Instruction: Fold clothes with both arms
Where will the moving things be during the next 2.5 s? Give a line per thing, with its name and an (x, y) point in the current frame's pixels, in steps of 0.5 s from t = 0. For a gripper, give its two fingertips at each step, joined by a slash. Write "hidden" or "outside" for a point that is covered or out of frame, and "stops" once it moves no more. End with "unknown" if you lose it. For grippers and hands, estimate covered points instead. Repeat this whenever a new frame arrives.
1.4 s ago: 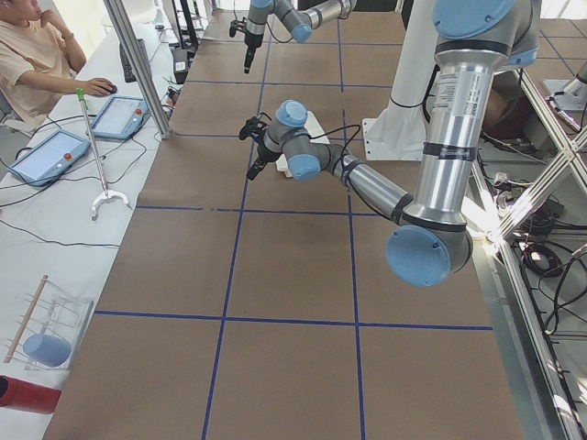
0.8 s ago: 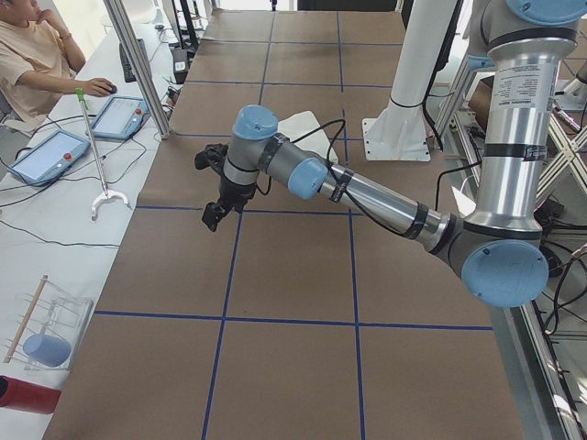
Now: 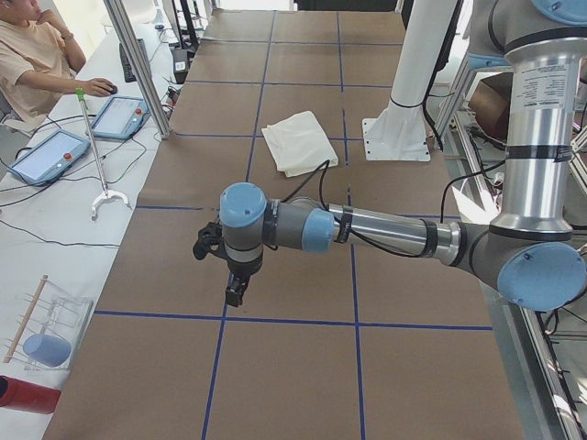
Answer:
robot's left gripper: (251, 310)/(264, 279) (265, 320)/(275, 287) stops

